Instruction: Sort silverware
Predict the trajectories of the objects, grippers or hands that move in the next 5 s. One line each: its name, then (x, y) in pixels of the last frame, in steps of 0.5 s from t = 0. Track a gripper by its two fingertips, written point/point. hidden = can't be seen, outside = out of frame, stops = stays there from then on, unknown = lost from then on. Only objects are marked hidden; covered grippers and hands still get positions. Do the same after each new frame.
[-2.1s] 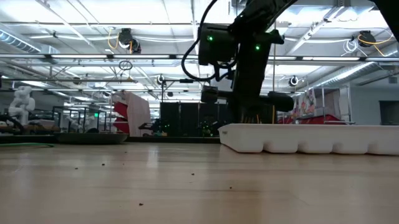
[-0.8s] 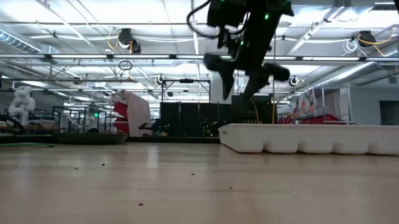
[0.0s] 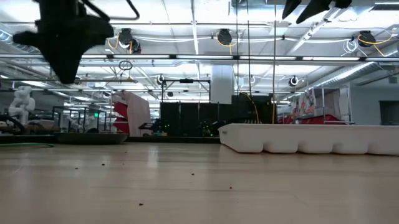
gold spoon with green handle: (11, 146) (11, 146) (11, 146) (11, 146) (10, 146) (7, 146) (9, 145) (18, 144) (67, 118) (152, 71) (208, 45)
robot's left gripper: (64, 84)/(68, 83) (44, 102)/(48, 101) (35, 110)/(40, 108) outside outside outside outside outside (58, 131)/(58, 131) (181, 58)/(181, 58) (215, 35)/(215, 35)
robot's right gripper: (283, 19)/(296, 22) (286, 17)/(298, 19) (284, 17)/(299, 19) (283, 18)/(298, 21) (281, 19)/(296, 22) (281, 19)/(296, 22) (278, 21)/(293, 25) (278, 22)/(293, 27) (280, 20)/(295, 24) (296, 7)/(309, 14) (299, 6)/(312, 14)

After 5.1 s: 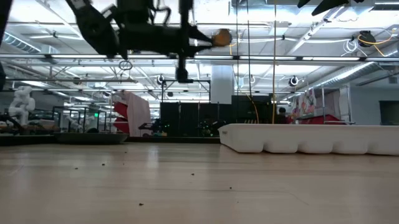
gold spoon with green handle: (219, 39) (241, 73) (258, 101) (257, 103) (262, 115) (263, 124) hidden hidden hidden hidden hidden
robot's left gripper: (221, 43)/(221, 43) (256, 86)/(256, 86) (258, 101)/(258, 101) (254, 105)/(254, 105) (271, 116)/(272, 116) (262, 124)/(262, 124) (267, 130)/(267, 130) (265, 133)/(265, 133) (273, 127)/(279, 123) (284, 89)/(290, 83) (203, 9)/(207, 4)
robot's right gripper: (299, 6)/(312, 14) (299, 7)/(313, 14) (301, 9)/(314, 15) (301, 9)/(314, 15) (302, 9)/(314, 16) (302, 10)/(315, 16) (302, 10)/(315, 16) (302, 10)/(315, 16) (302, 10)/(315, 16) (304, 39)/(317, 41) (306, 102)/(307, 102)

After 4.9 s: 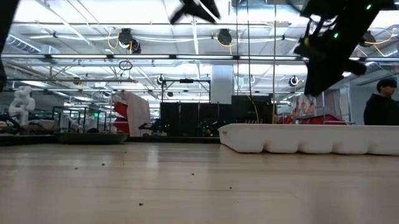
gold spoon with green handle: hidden hidden hidden hidden hidden hidden (267, 129) (268, 129) (271, 127) (274, 120) (269, 114)
white cutlery tray: (314, 139) (314, 139) (314, 139) (300, 139) (296, 139) stops
gold fork: (246, 132) (246, 132) (246, 132) (240, 132) (238, 132) (238, 132) stops
robot's left gripper: (216, 23)/(221, 18) outside outside outside outside outside stops
robot's right gripper: (306, 93)/(313, 94) (302, 116)/(302, 116) (314, 130)/(314, 130) (292, 139)/(292, 139) (258, 117)/(258, 117) (258, 119)/(266, 122) (261, 120)/(278, 126) (257, 132)/(275, 138) (259, 138)/(270, 141) (260, 135)/(262, 135) (242, 108)/(242, 108)

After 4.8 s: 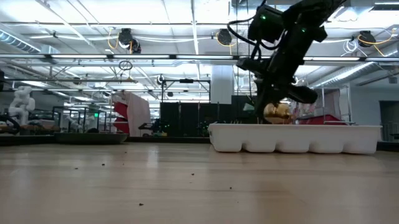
gold spoon with green handle: (274, 113) (263, 114) (251, 115) (247, 122) hidden hidden hidden hidden hidden hidden hidden
robot's left gripper: outside outside outside outside outside outside outside outside outside outside (105, 32)/(101, 25)
robot's right gripper: (255, 117)/(255, 117) (244, 114)/(244, 114) (232, 116)/(232, 116) (232, 122)/(232, 122) (239, 134)/(239, 134) (234, 132)/(247, 138) (245, 36)/(251, 50) outside outside outside outside/(325, 14)

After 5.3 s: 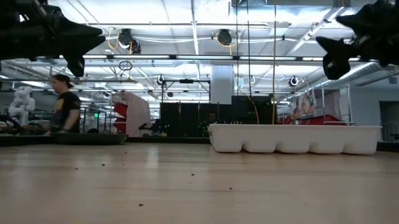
robot's left gripper: (105, 38)/(102, 31) (108, 54)/(106, 49) (108, 59)/(106, 53) stops
robot's right gripper: (336, 17)/(318, 36) (329, 41)/(314, 56) stops

